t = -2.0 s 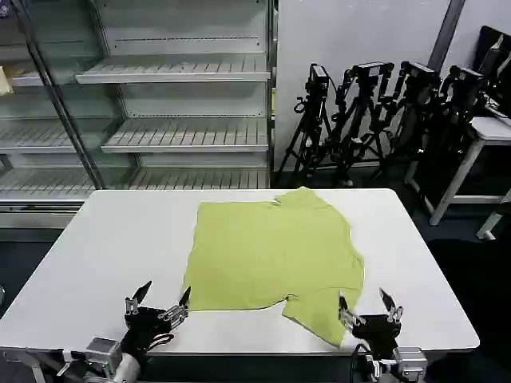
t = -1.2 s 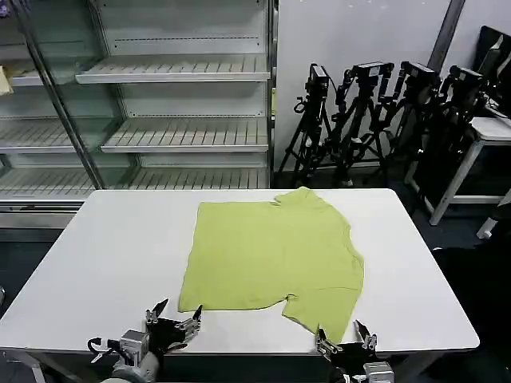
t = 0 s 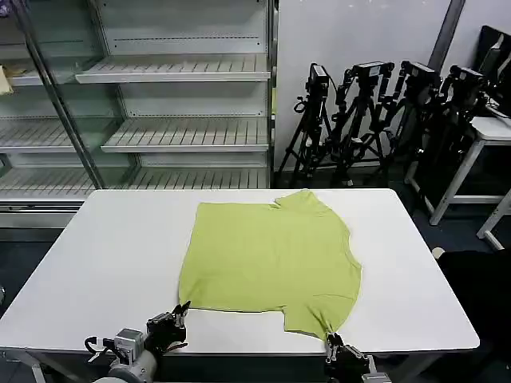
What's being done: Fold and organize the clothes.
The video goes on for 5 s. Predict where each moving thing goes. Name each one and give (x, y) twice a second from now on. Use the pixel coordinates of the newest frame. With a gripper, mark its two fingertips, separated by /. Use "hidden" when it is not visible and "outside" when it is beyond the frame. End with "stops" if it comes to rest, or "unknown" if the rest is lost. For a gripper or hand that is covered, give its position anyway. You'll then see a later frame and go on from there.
lime green T-shirt: (274, 261) (272, 267) (271, 257) (268, 251) (269, 251) (269, 249) (268, 248) (268, 247) (268, 247) (270, 248) (274, 253)
robot's left gripper: (188, 302)/(188, 302) (180, 298)/(181, 298) (184, 285)/(184, 285) (187, 268)/(187, 268) (191, 263)/(191, 263) (193, 259)/(194, 259) (181, 258)/(206, 259) (177, 261)/(202, 261) (181, 271)/(207, 271) (194, 273)/(196, 273) (194, 282)/(196, 282)
robot's right gripper: (328, 325)/(328, 325) (344, 309)/(344, 309) (341, 279)/(341, 279) (328, 255)/(328, 255) (320, 245)/(320, 245) (314, 241)/(314, 241) (297, 241)/(323, 237) (305, 242)/(331, 238) (327, 258)/(354, 254) (346, 272)/(346, 272) (348, 275)/(348, 275)

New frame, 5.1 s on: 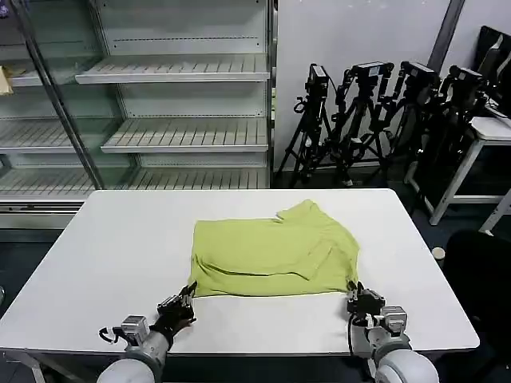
lime green T-shirt: (275, 255) (270, 270) (265, 286) (263, 297) stops
robot's left gripper: (195, 284)/(197, 284) (188, 295)/(191, 295) (164, 316)/(166, 316) (134, 326)/(166, 328) (124, 300)/(157, 301) (139, 267)/(169, 265) (159, 250)/(186, 249) (176, 255)/(199, 256) (191, 261)/(192, 262) (188, 259)/(189, 259) (181, 250)/(182, 250)
robot's right gripper: (349, 276)/(349, 276) (348, 289)/(348, 289) (347, 310)/(347, 310) (330, 320)/(361, 313) (333, 287)/(365, 281) (309, 245)/(337, 240) (291, 226)/(316, 222) (289, 227)/(306, 225) (296, 230)/(296, 230) (295, 222)/(295, 222) (301, 212)/(301, 212)

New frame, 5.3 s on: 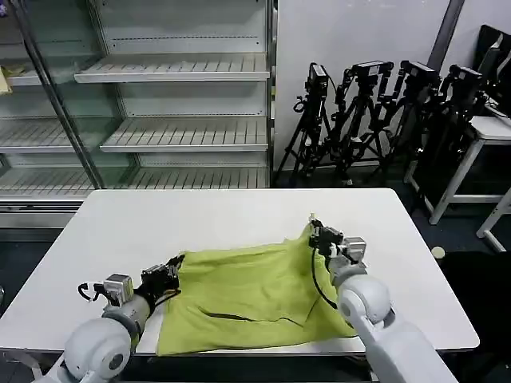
lime green T-shirt: (260, 297) (260, 304) (261, 311) (263, 314) (263, 314) (263, 314) (263, 314) (263, 314) (211, 306) (194, 301) (205, 298)
robot's left gripper: (182, 255)/(183, 255) (183, 267)/(184, 267) (180, 283)/(181, 284) (164, 295)/(194, 303) (158, 288)/(189, 293) (161, 305)/(191, 304) (179, 313)/(183, 313) (177, 318)/(180, 318) (129, 294)/(132, 293) (99, 269)/(101, 268) (160, 260)/(161, 259)
robot's right gripper: (311, 217)/(311, 217) (327, 240)/(327, 240) (335, 273)/(335, 273) (323, 287)/(351, 285) (326, 286)/(356, 284) (330, 289)/(359, 288) (334, 289)/(364, 288) (337, 284)/(368, 283) (342, 280)/(373, 279) (342, 281)/(373, 281) (348, 287)/(380, 287)

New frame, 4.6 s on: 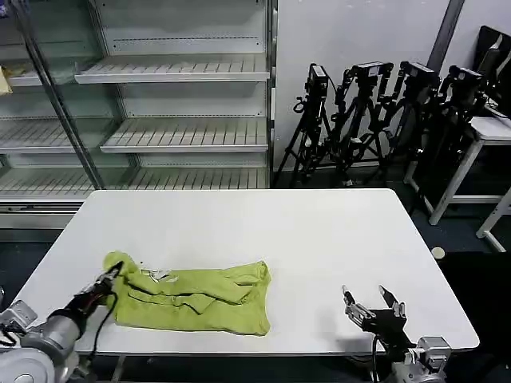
lime green T-shirt: (190, 299) (210, 298) (217, 299) (219, 300) (220, 300) (221, 300) (221, 300) (221, 300) (210, 296) (193, 290) (141, 274)
robot's left gripper: (114, 265)/(116, 264) (174, 262)/(175, 260) (222, 271)/(223, 270) (235, 278)/(254, 270) (219, 266)/(240, 260) (174, 283)/(196, 276) (173, 292)/(194, 284) (183, 284)/(196, 277) (193, 279)/(194, 278) (189, 275)/(189, 275) (123, 251)/(123, 250)
robot's right gripper: (343, 282)/(374, 282) (350, 289)/(381, 288) (351, 290)/(382, 290) (348, 290)/(379, 290) (342, 287)/(372, 286) (339, 287)/(369, 286) (344, 288)/(375, 287) (348, 289)/(380, 289) (349, 290)/(381, 290) (350, 287)/(382, 287) (347, 283)/(379, 283)

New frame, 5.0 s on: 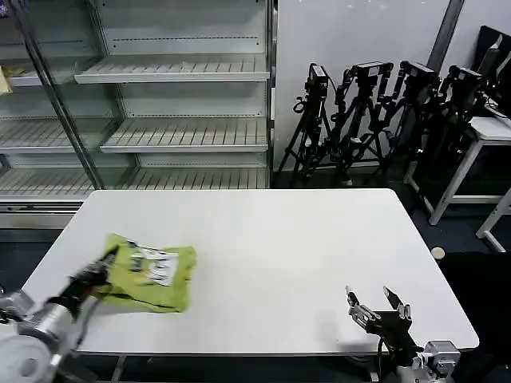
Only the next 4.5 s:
lime green T-shirt: (145, 276) (93, 248) (133, 276) (170, 279) (208, 271) (227, 266) (232, 266) (238, 266) stops
robot's left gripper: (130, 253)/(130, 253) (80, 220)/(81, 220) (160, 265)/(160, 265) (212, 278)/(213, 279) (253, 269)/(254, 269) (263, 243)/(288, 251) (227, 239)/(253, 246) (146, 254)/(178, 257) (126, 265)/(160, 268) (129, 270)/(164, 273)
robot's right gripper: (347, 283)/(379, 283) (339, 282)/(370, 282) (343, 286)/(374, 286) (346, 287)/(377, 288) (348, 284)/(380, 284) (350, 277)/(384, 276) (348, 266)/(383, 262) (331, 261)/(366, 256) (324, 259)/(357, 254) (326, 258)/(359, 253)

